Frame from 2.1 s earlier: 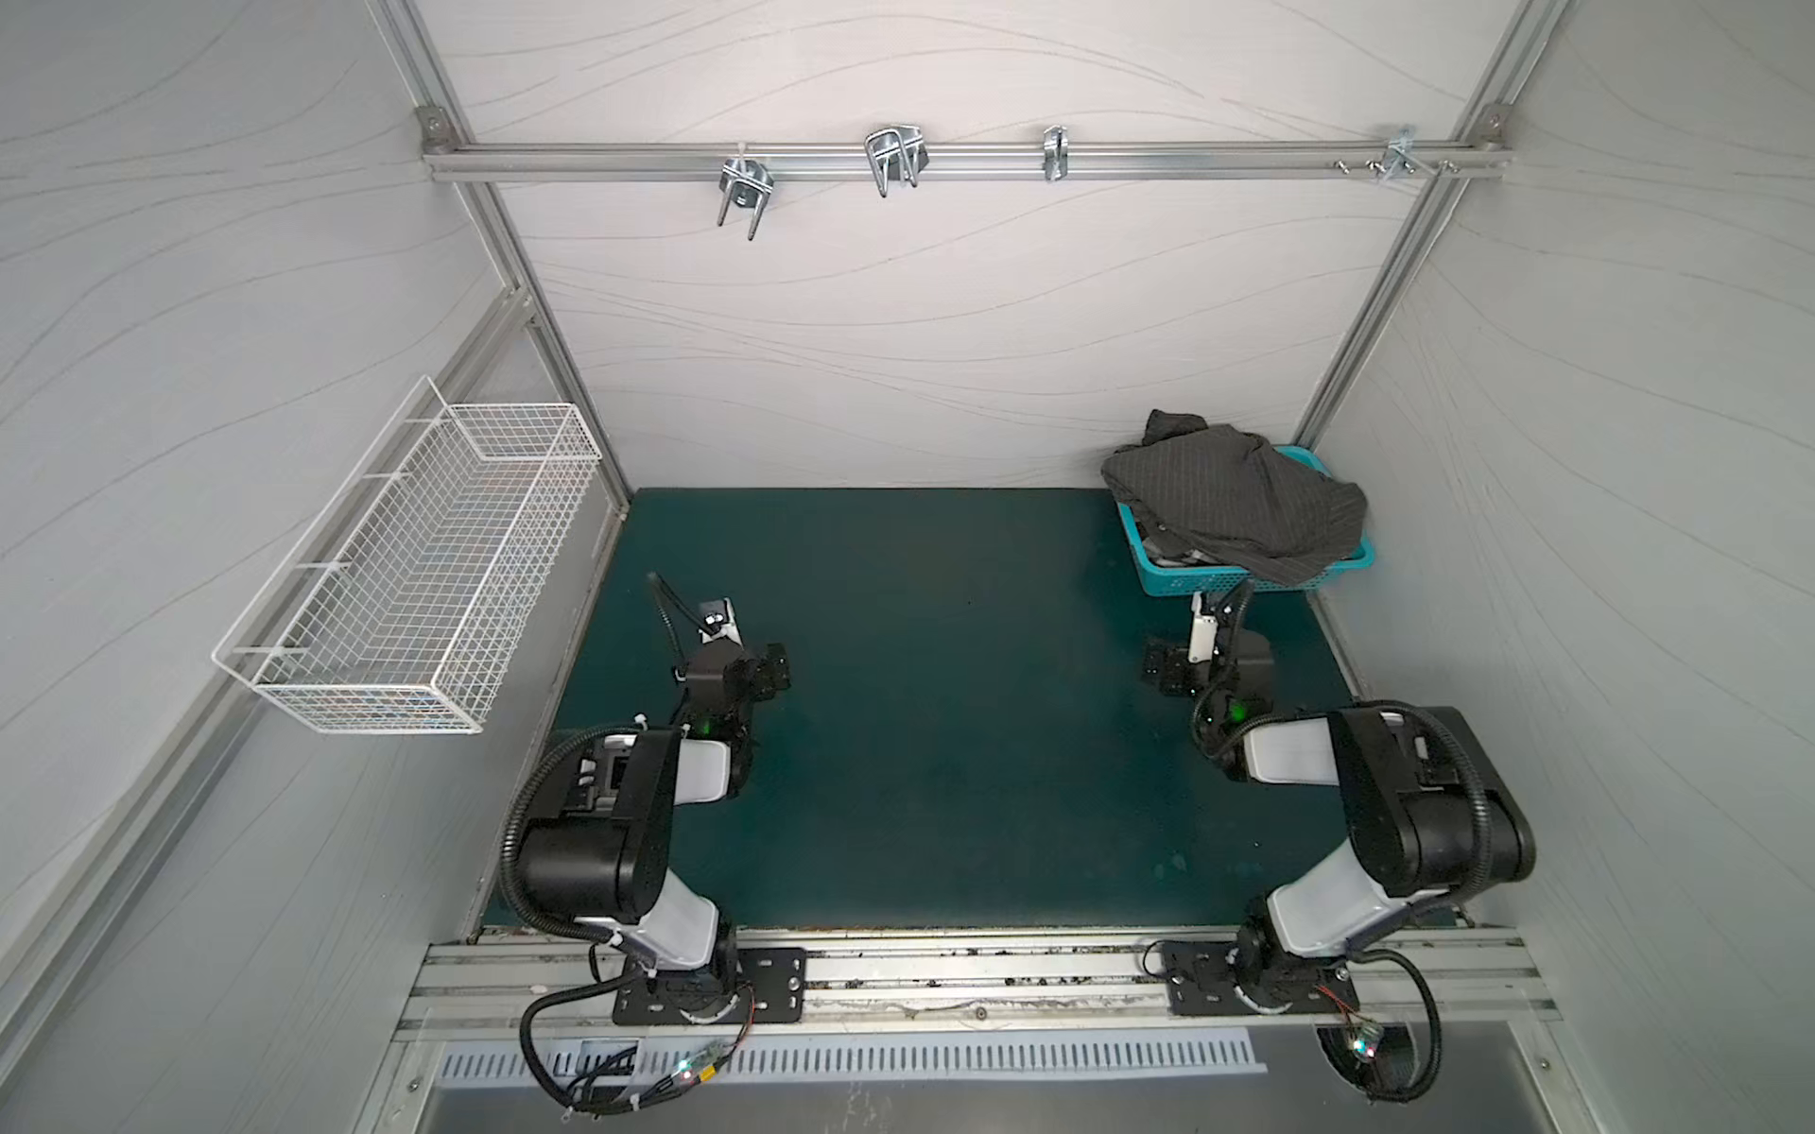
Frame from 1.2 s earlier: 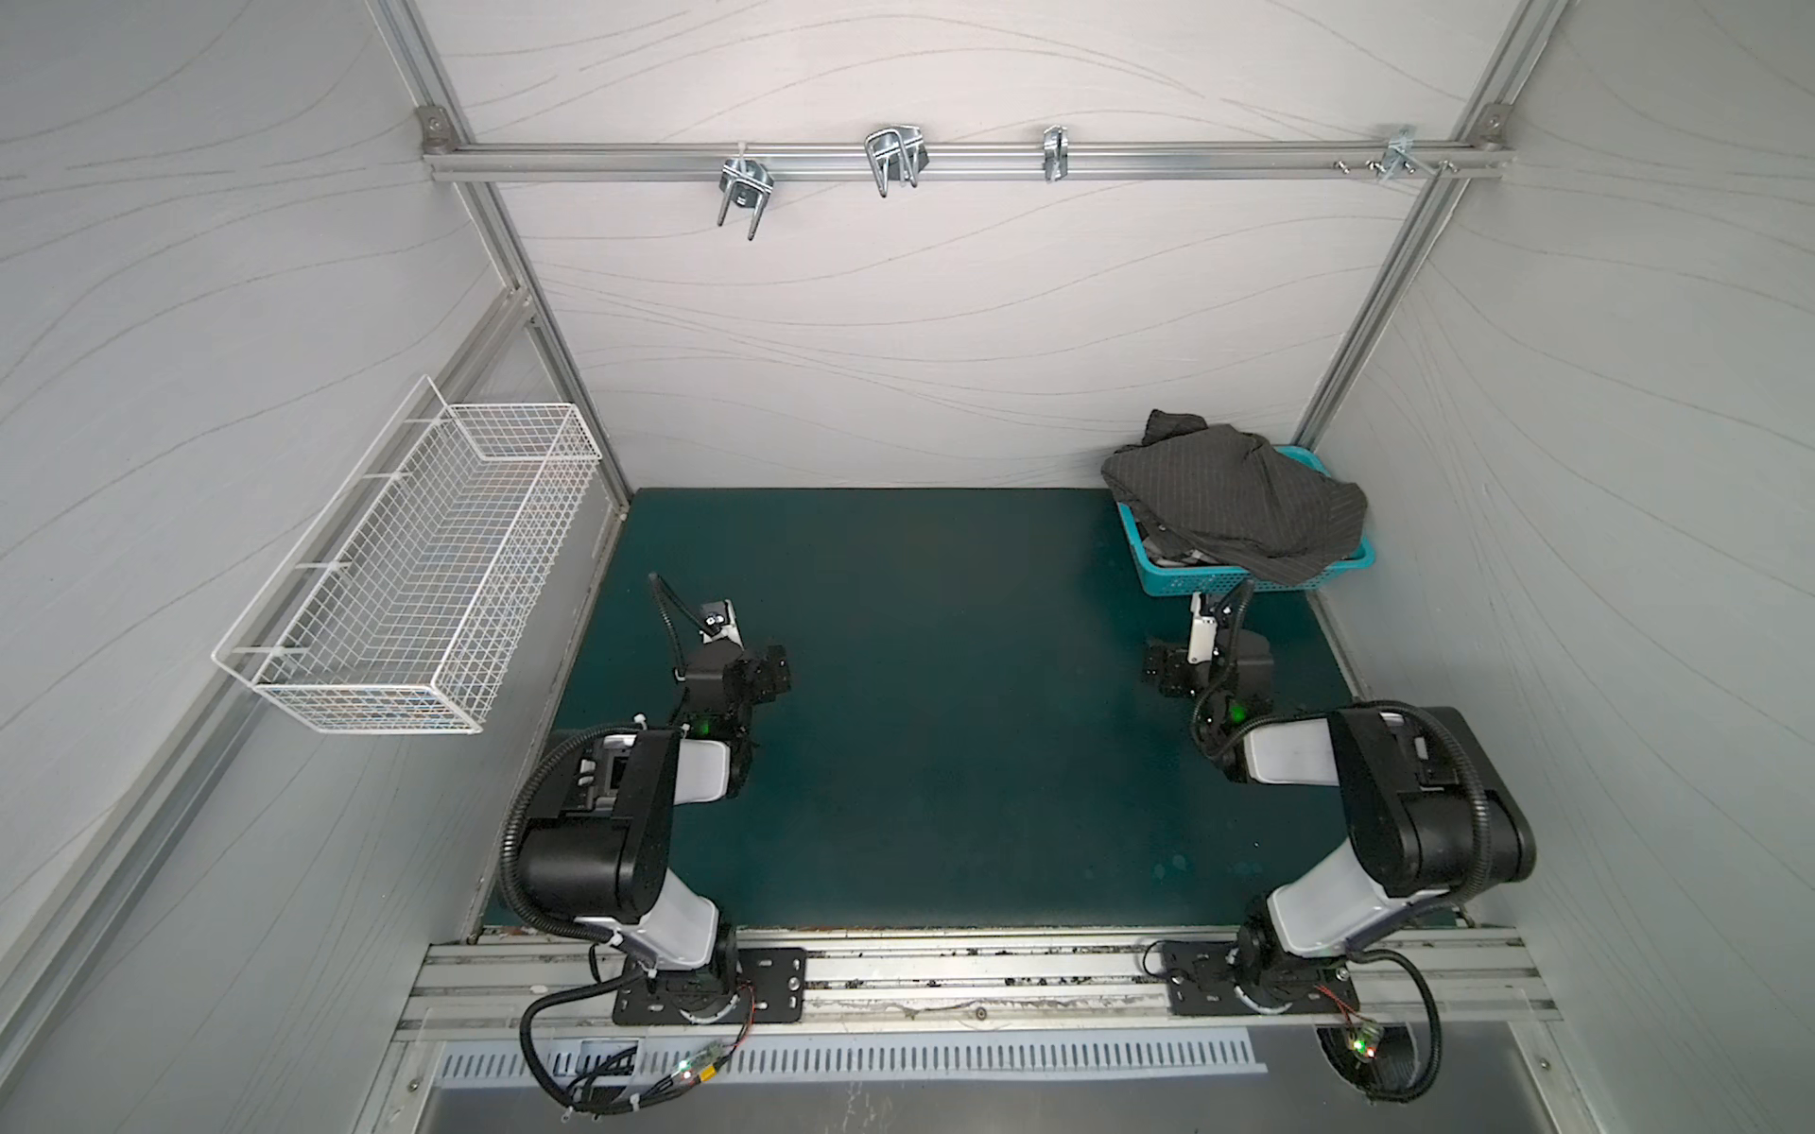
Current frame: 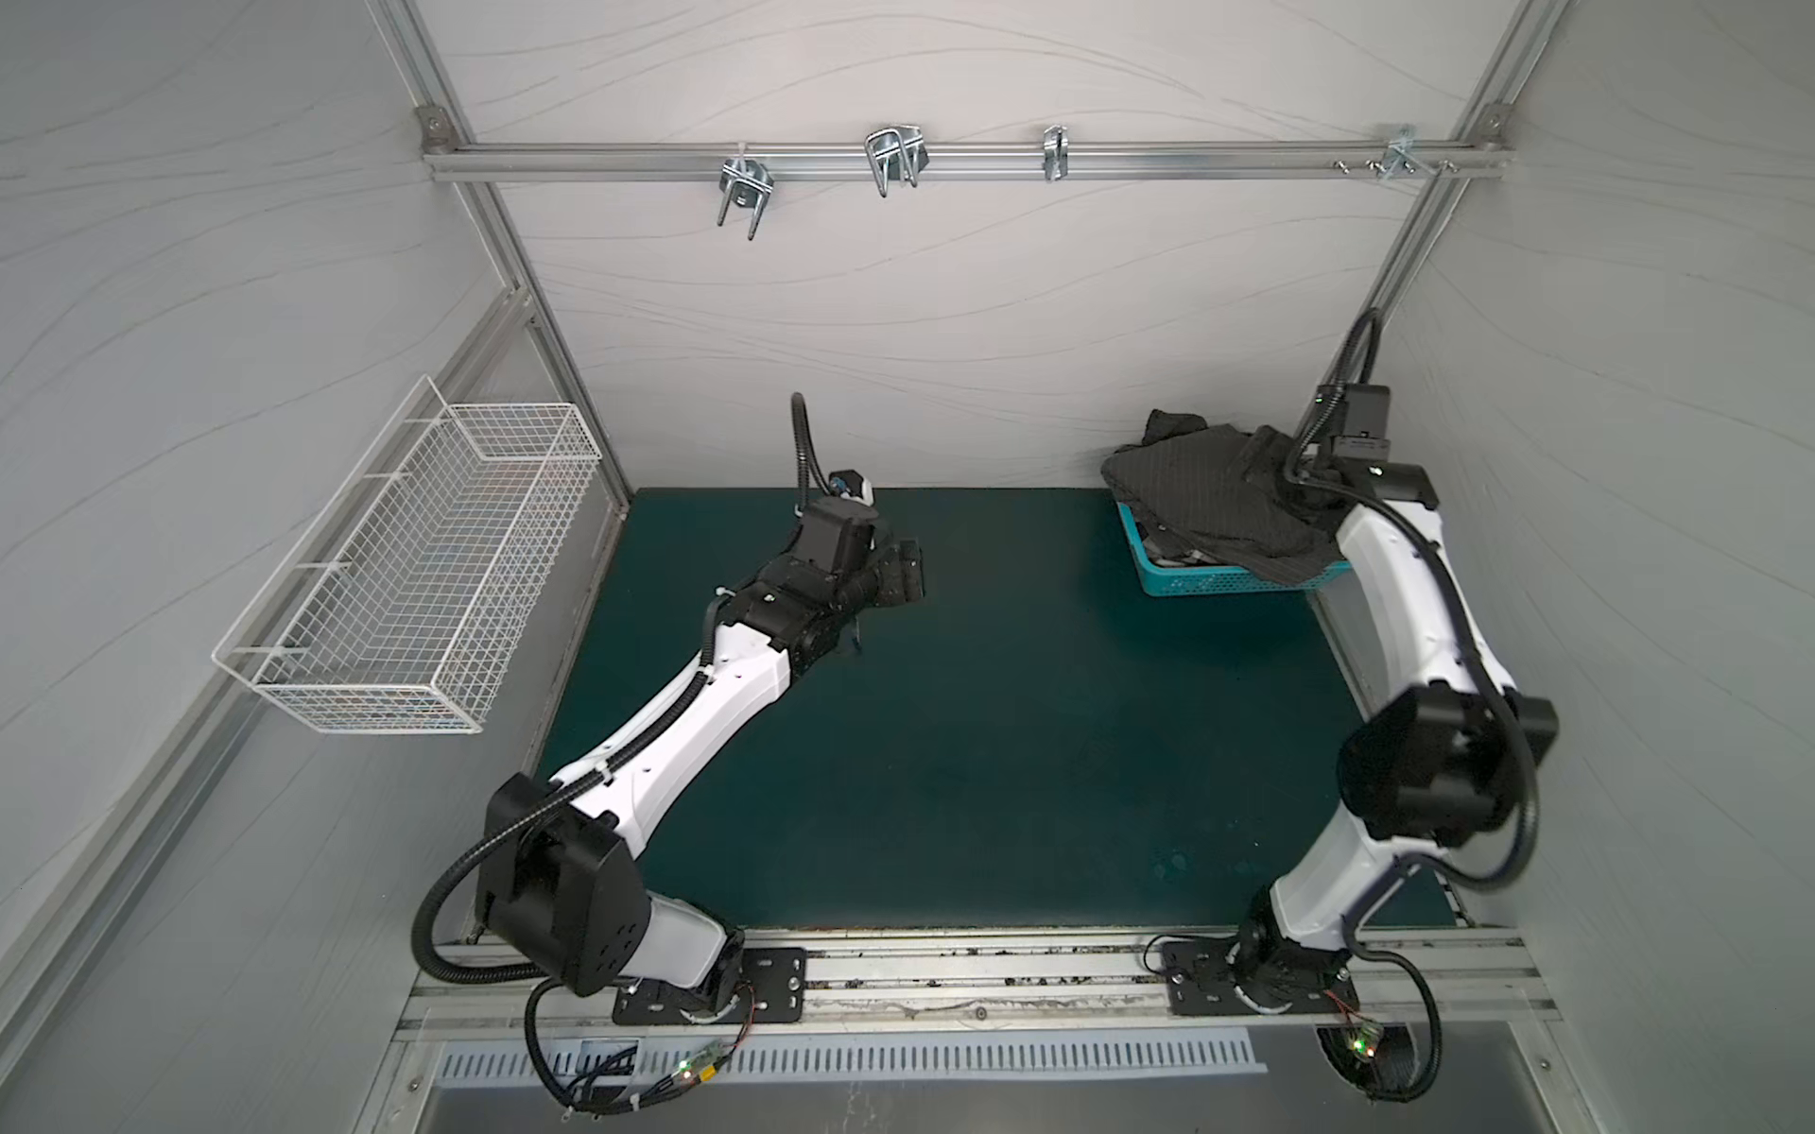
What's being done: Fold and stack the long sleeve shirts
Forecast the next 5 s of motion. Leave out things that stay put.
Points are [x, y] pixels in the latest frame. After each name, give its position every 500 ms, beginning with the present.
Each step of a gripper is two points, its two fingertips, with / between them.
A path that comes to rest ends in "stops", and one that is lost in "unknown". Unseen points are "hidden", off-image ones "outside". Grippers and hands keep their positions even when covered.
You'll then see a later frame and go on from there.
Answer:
dark gray striped shirt: [1237, 496] [1231, 496] [1191, 485] [1061, 587] [1021, 666] [1021, 666] [1021, 629] [992, 673] [988, 675] [978, 676] [914, 687]
left gripper: [919, 550]/[919, 598] [899, 604]/[896, 655] [879, 587]/[885, 635] [822, 644]/[839, 683] [854, 715]/[859, 751] [930, 726]/[913, 760] [919, 646]/[916, 658] [895, 715]/[890, 726] [807, 658]/[803, 668] [807, 635]/[802, 647] [777, 627]/[775, 640]
right gripper: [1279, 505]/[1279, 465] [1205, 513]/[1205, 493] [1183, 468]/[1183, 456] [1012, 604]/[1010, 593] [1049, 749]/[1044, 732] [1035, 802]/[1024, 777] [1080, 675]/[1078, 663] [1059, 687]/[1054, 671] [1037, 781]/[1029, 753] [1043, 708]/[1039, 690] [1052, 676]/[1057, 648]

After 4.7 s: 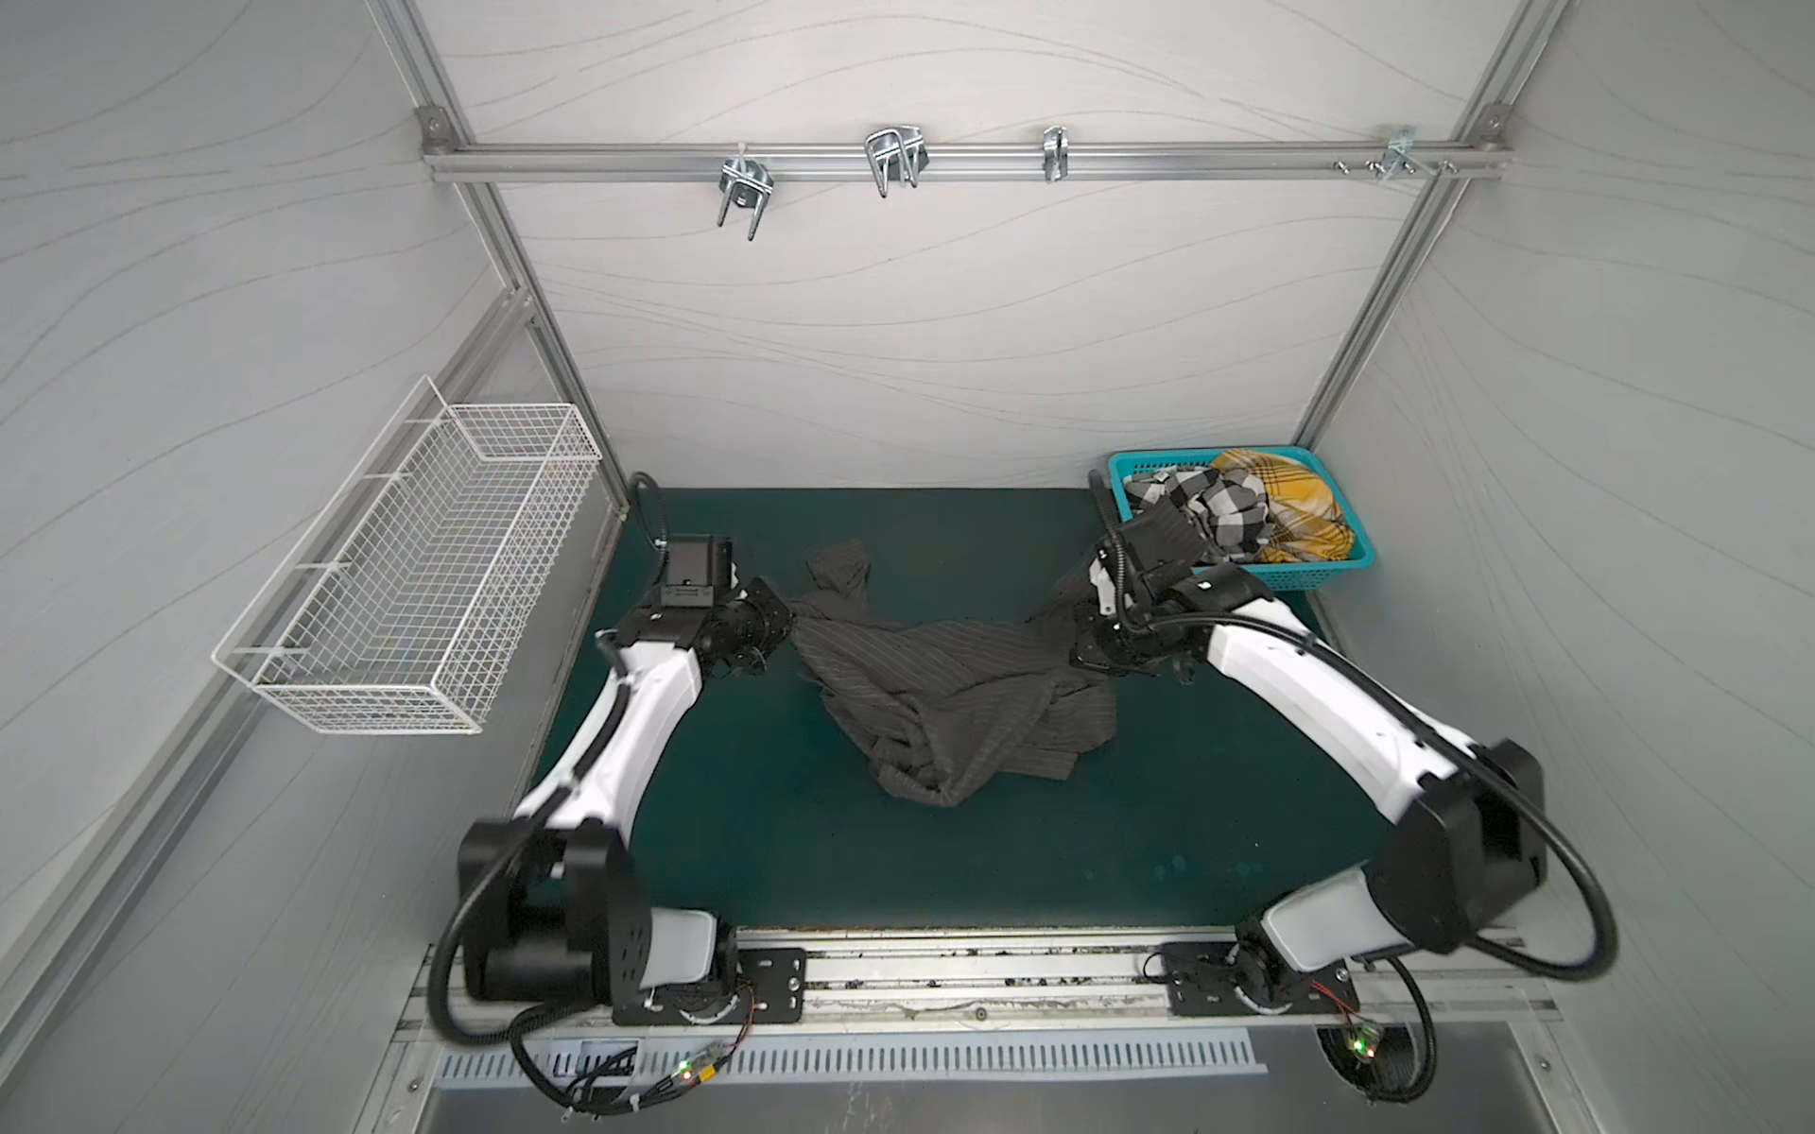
dark gray striped shirt: [973, 678] [862, 695] [876, 691] [914, 638] [963, 592] [982, 684] [947, 697] [947, 697] [955, 692] [990, 670] [1007, 666]
left gripper: [794, 612]/[791, 624] [763, 641]/[760, 655] [755, 622]/[752, 635] [726, 579]/[723, 590] [706, 552]/[703, 564] [765, 645]/[756, 666] [783, 723]/[741, 780] [793, 802]/[751, 851] [791, 772]/[768, 803] [793, 646]/[788, 658] [812, 593]/[810, 604]
right gripper: [1078, 658]/[1075, 646] [1029, 692]/[1041, 649] [1023, 661]/[1027, 641] [1106, 588]/[1106, 576] [1199, 510]/[1199, 496] [1106, 545]/[1105, 528] [1076, 690]/[1071, 649] [1093, 777]/[1089, 732] [1097, 807]/[1089, 761] [1055, 831]/[1041, 787] [940, 794]/[929, 752]

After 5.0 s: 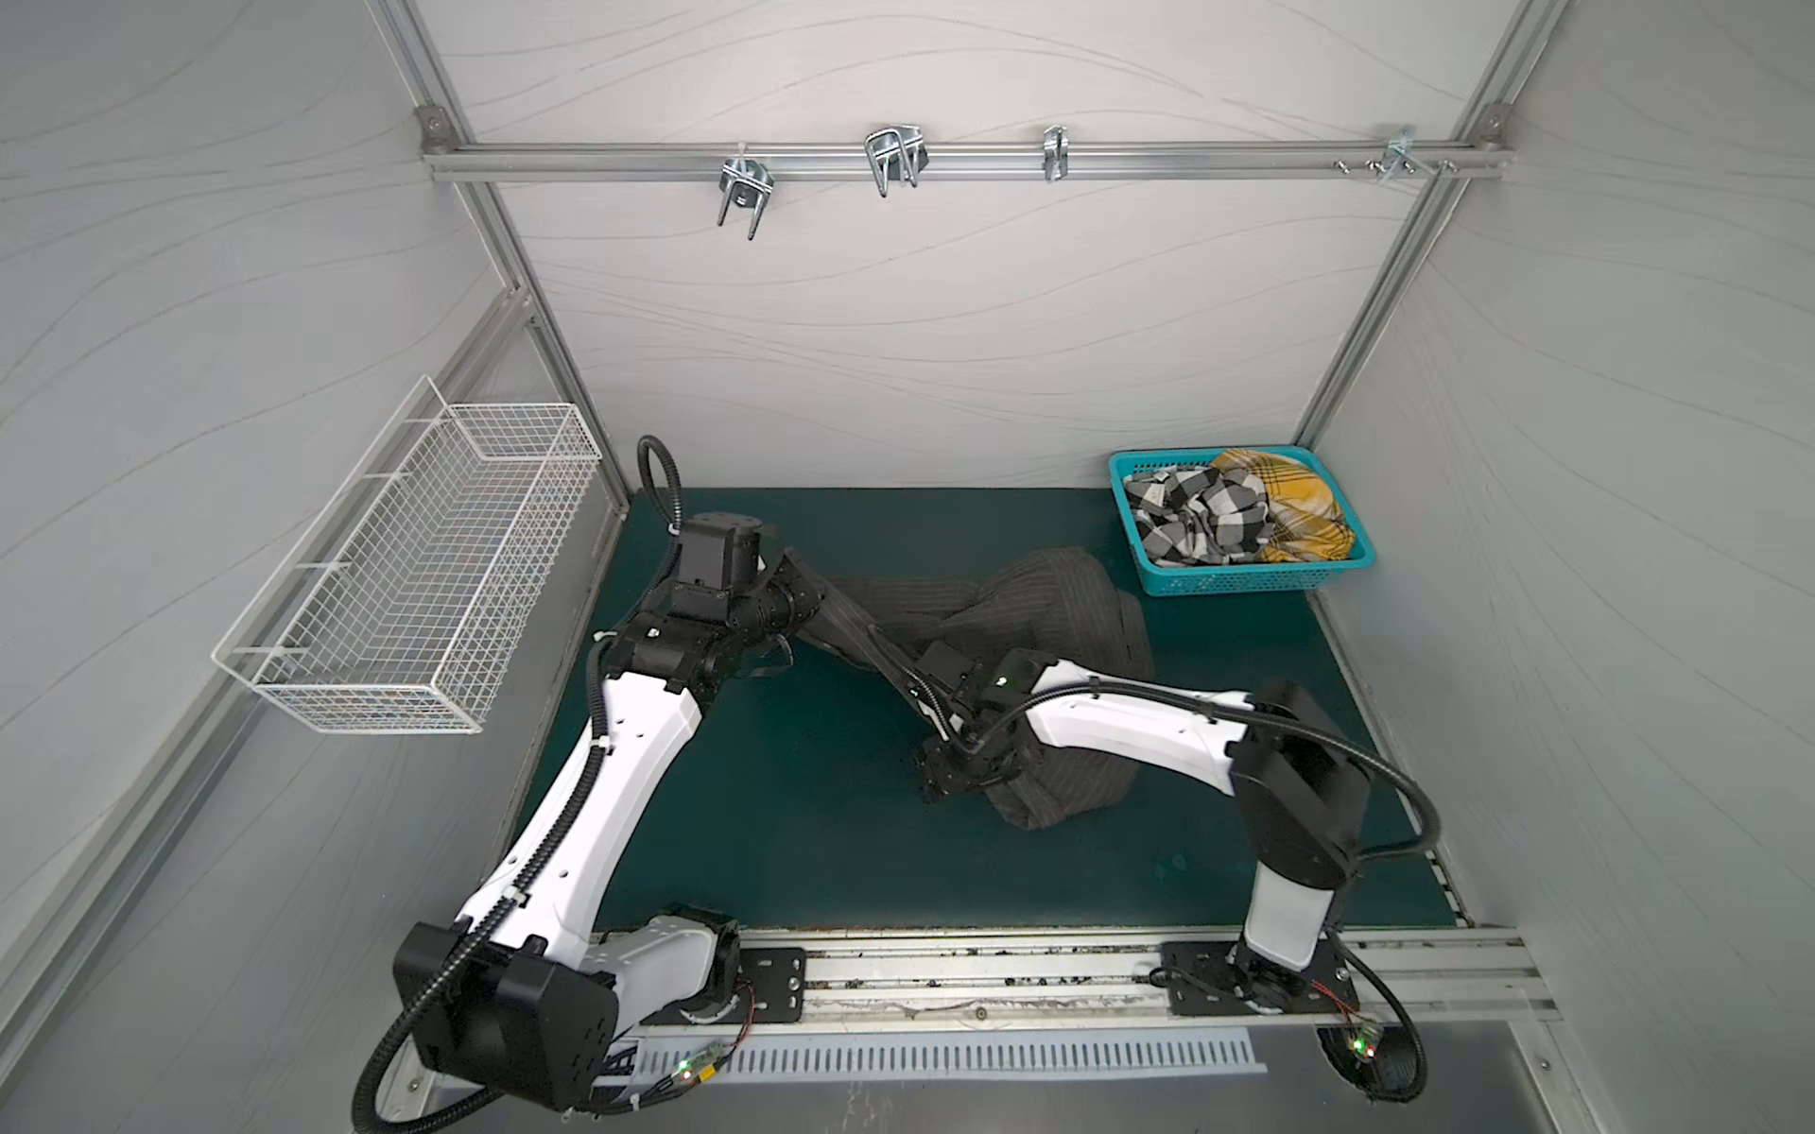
dark gray striped shirt: [1007, 666] [1005, 665] [1000, 672] [993, 680] [985, 688] [975, 680] [964, 666] [959, 663] [959, 663] [957, 663] [947, 607]
left gripper: [814, 593]/[811, 604] [812, 602]/[809, 614] [793, 639]/[790, 651] [781, 673]/[778, 684] [784, 696]/[781, 708] [789, 716]/[786, 728] [788, 736]/[785, 748] [781, 747]/[778, 758] [777, 746]/[774, 757] [775, 744]/[772, 755] [746, 581]/[743, 593]
right gripper: [933, 791]/[922, 748] [979, 744]/[974, 725] [1089, 748]/[1086, 734] [1157, 761]/[1156, 749] [1115, 795]/[1110, 782] [1075, 757]/[1071, 744] [1104, 698]/[1092, 673] [1156, 727]/[1131, 690] [1160, 762]/[1130, 725] [1148, 737]/[1135, 717] [1131, 499]/[1129, 488]

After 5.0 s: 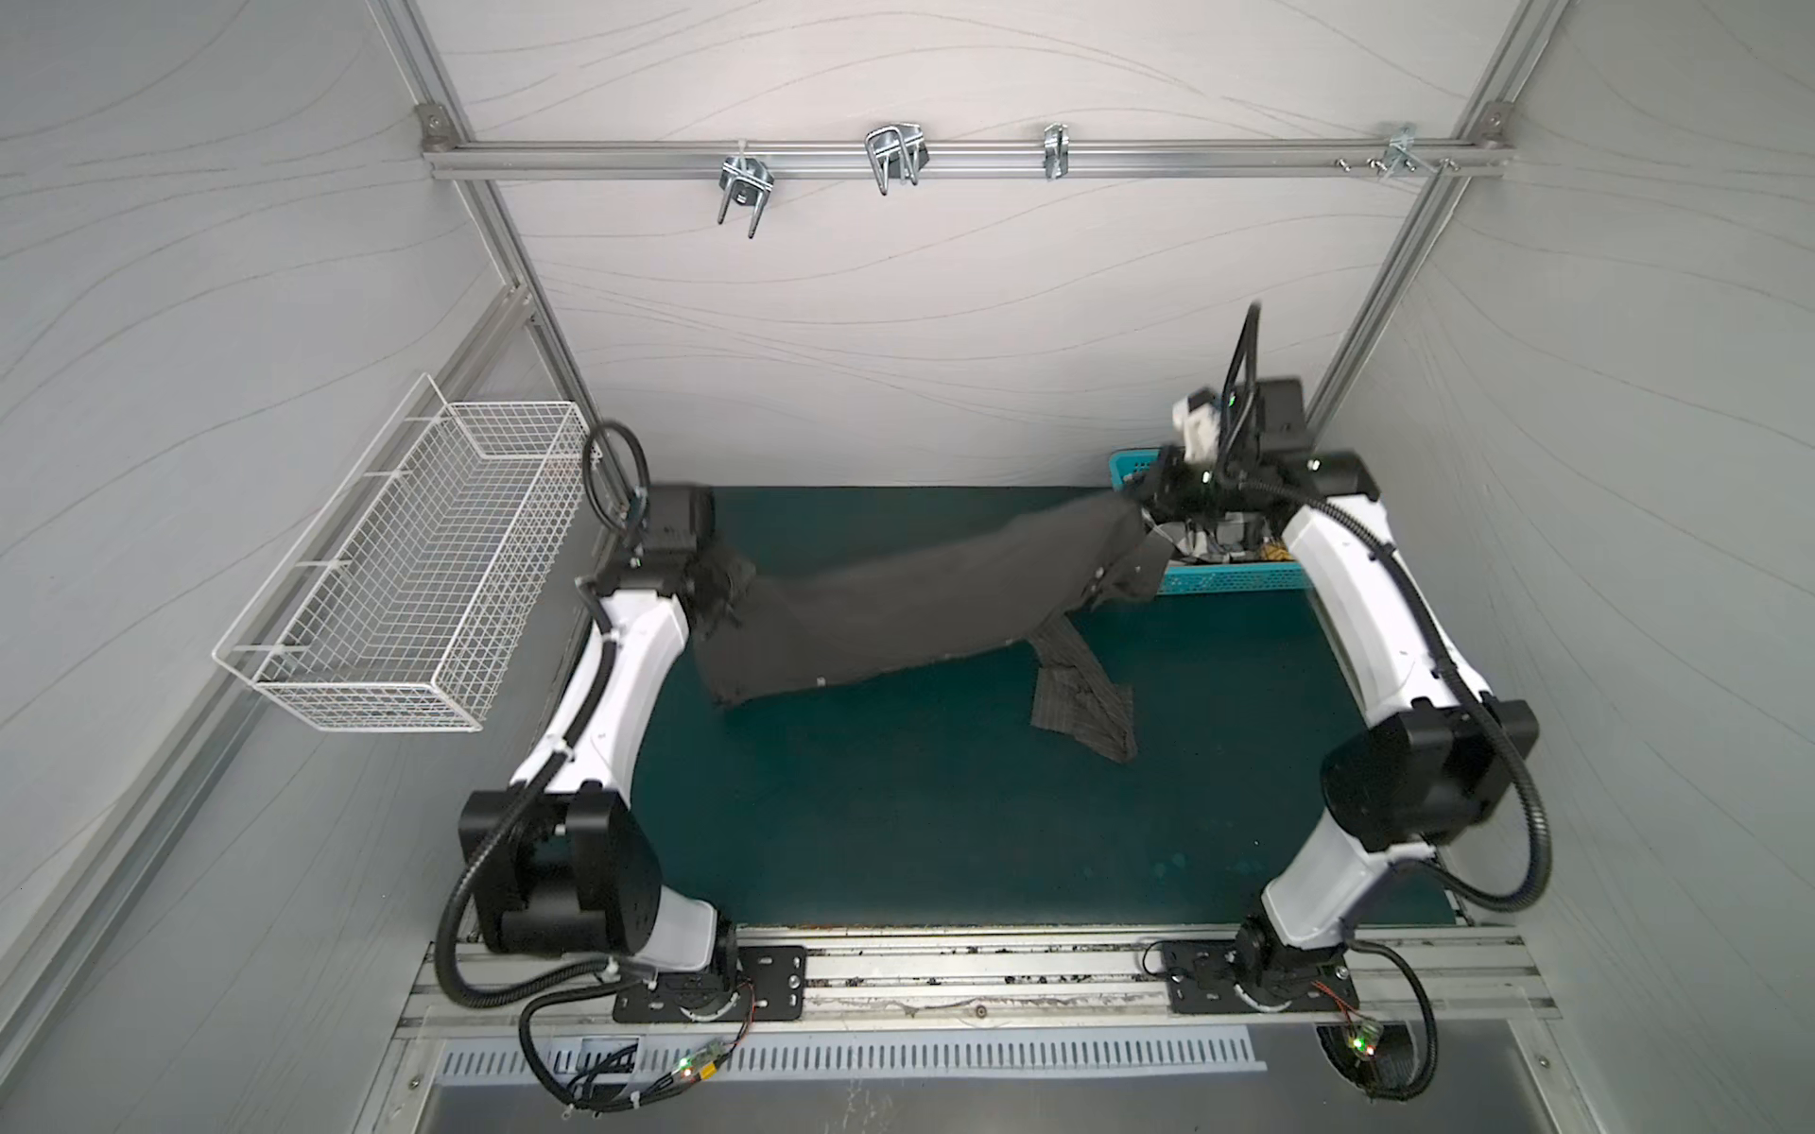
dark gray striped shirt: [947, 607] [898, 568] [931, 677] [926, 622] [927, 617] [947, 684] [946, 646] [936, 608] [933, 638] stops
left gripper: [746, 581]/[743, 593] [718, 639]/[715, 650] [739, 743]/[736, 754] [745, 642]/[742, 653] [740, 675]/[737, 686] [741, 786]/[738, 798] [748, 703]/[745, 714] [756, 685]/[753, 697] [762, 765]/[740, 798] [768, 768]/[715, 833] [743, 749]/[702, 812]
right gripper: [1131, 499]/[1129, 488] [1178, 582]/[1175, 571] [1150, 713]/[1148, 702] [1129, 590]/[1126, 579] [1149, 615]/[1146, 604] [1160, 741]/[1157, 730] [1128, 648]/[1125, 636] [1124, 631]/[1121, 618] [1125, 729]/[1121, 705] [1095, 692]/[1098, 652] [1095, 692]/[1100, 654]

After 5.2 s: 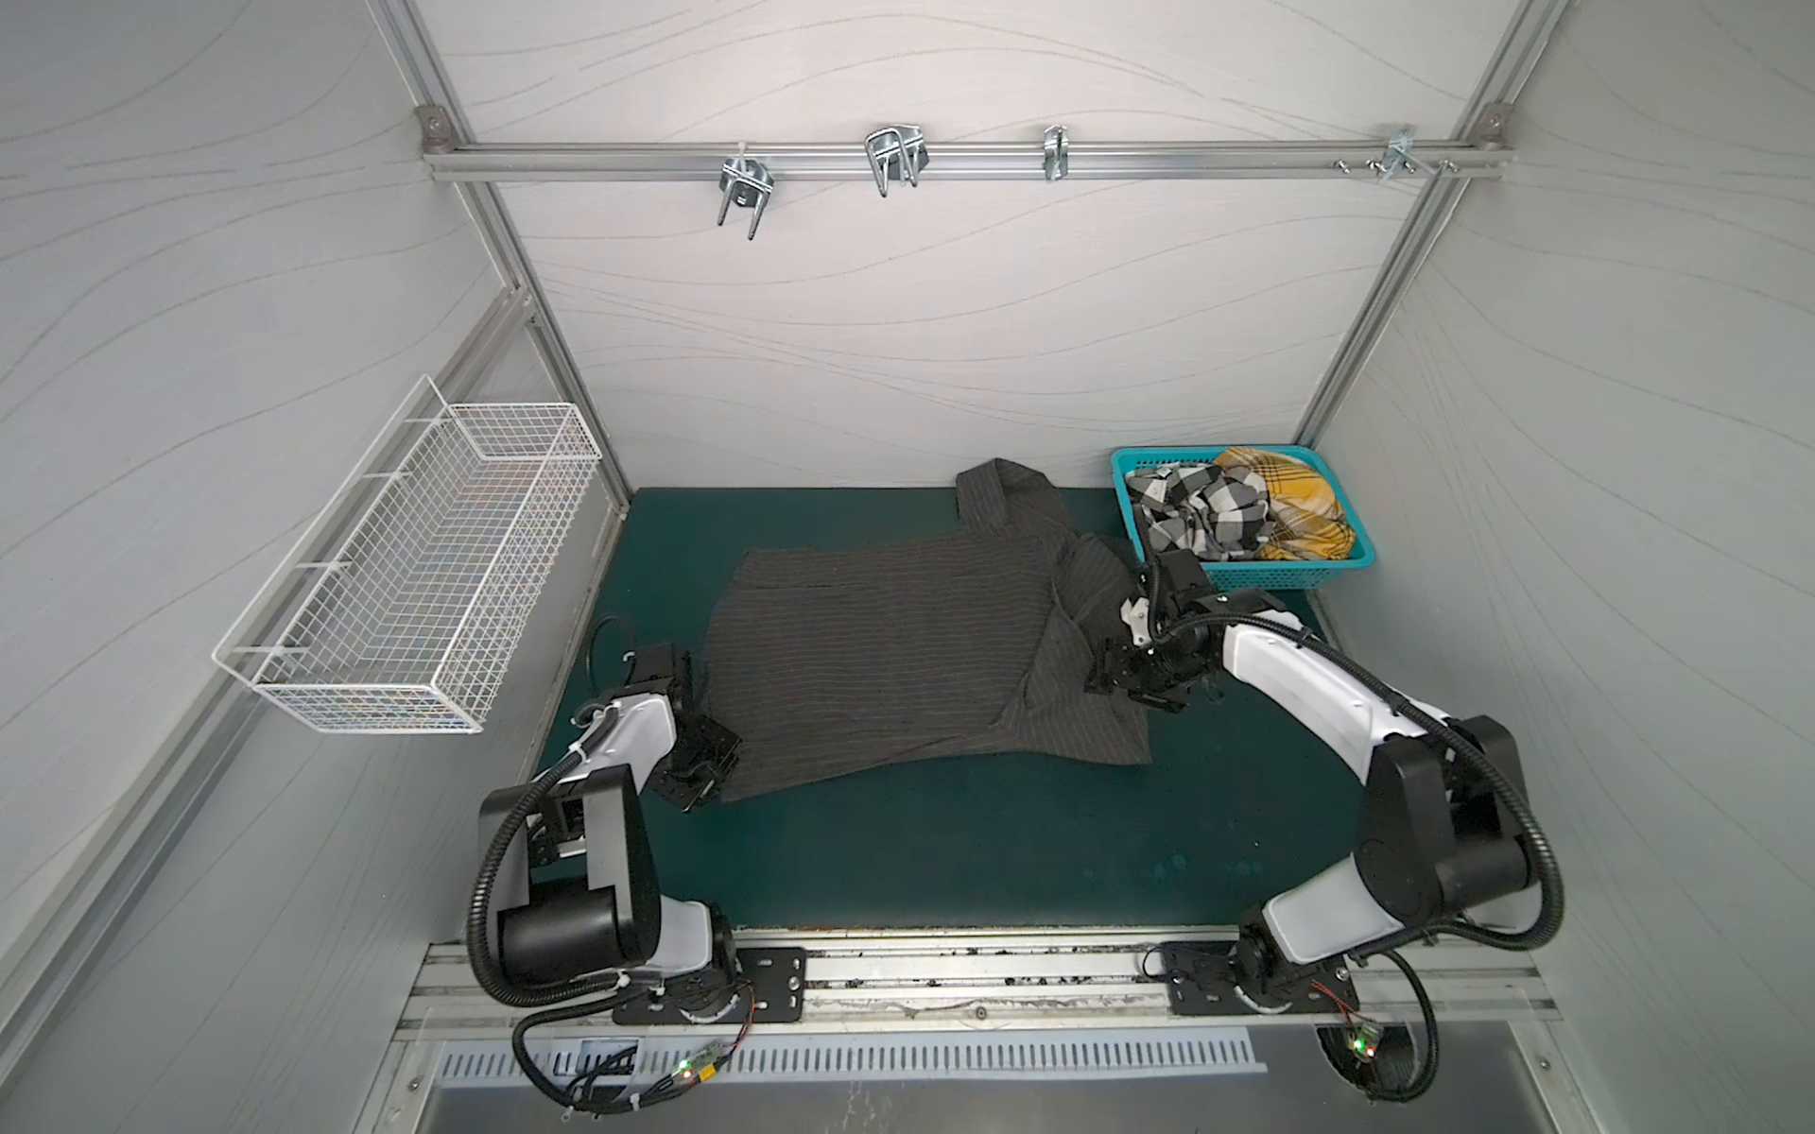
left gripper: [735, 743]/[698, 805] [737, 740]/[700, 808] [737, 743]/[695, 811] [735, 748]/[706, 796] [733, 749]/[724, 766] [738, 709]/[731, 723] [744, 656]/[726, 686] [758, 654]/[724, 709] [788, 686]/[760, 737] [786, 729]/[754, 782] [831, 655]/[800, 695]
right gripper: [1095, 692]/[1100, 655] [1098, 700]/[1103, 663] [1095, 683]/[1095, 652] [1103, 681]/[1098, 660] [1117, 680]/[1114, 667] [1126, 640]/[1124, 629] [1108, 591]/[1105, 580] [1089, 620]/[1088, 604] [1069, 697]/[1072, 669] [1089, 709]/[1092, 678] [1047, 561]/[1044, 530]

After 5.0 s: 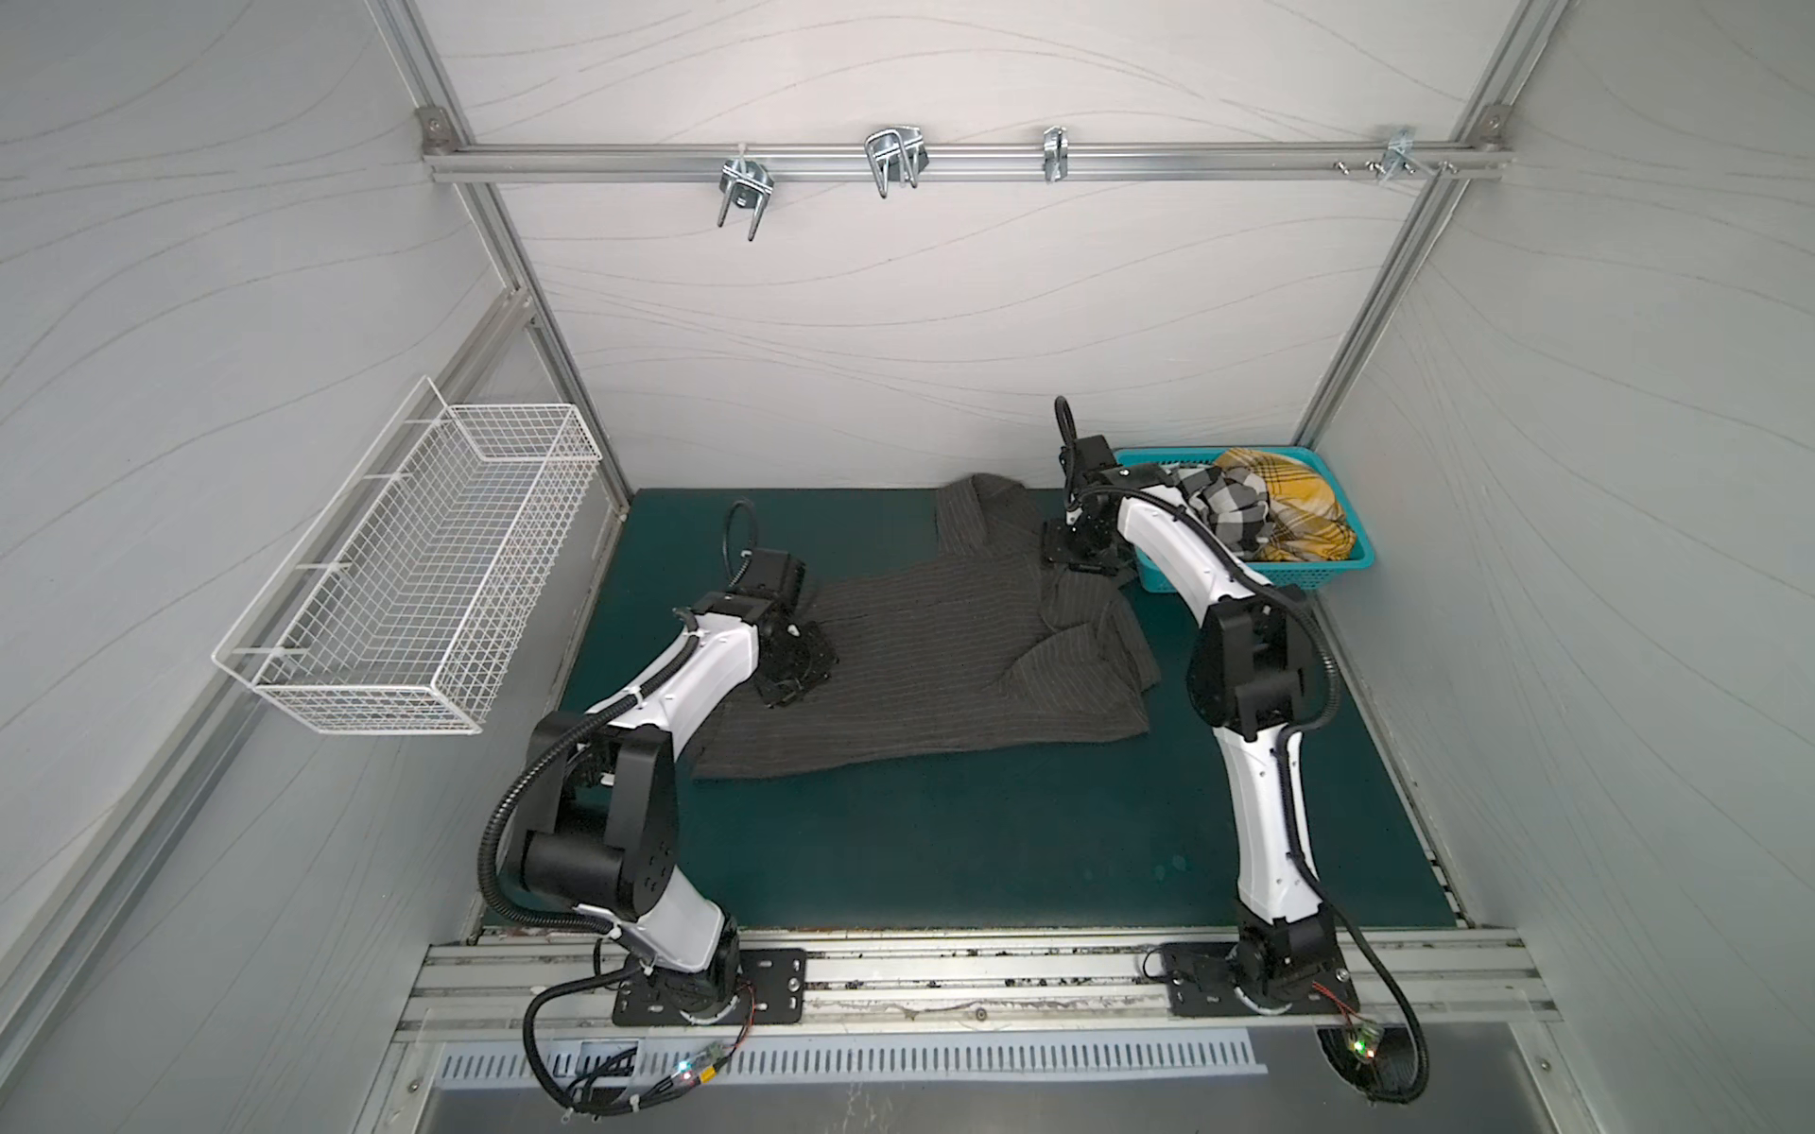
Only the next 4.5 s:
left gripper: [831, 655]/[800, 695] [845, 680]/[815, 724] [856, 697]/[825, 743] [859, 697]/[837, 740] [859, 697]/[837, 740] [859, 691]/[837, 735] [862, 685]/[837, 730] [862, 692]/[837, 737] stops
right gripper: [1047, 561]/[1044, 530] [1055, 560]/[1054, 537] [1058, 544]/[1058, 532] [1072, 570]/[1069, 547] [1070, 560]/[1069, 540] [1040, 586]/[1037, 570] [1022, 614]/[1019, 591] [1047, 575]/[1046, 541] [1050, 558]/[1049, 526] [1052, 558]/[1049, 532]

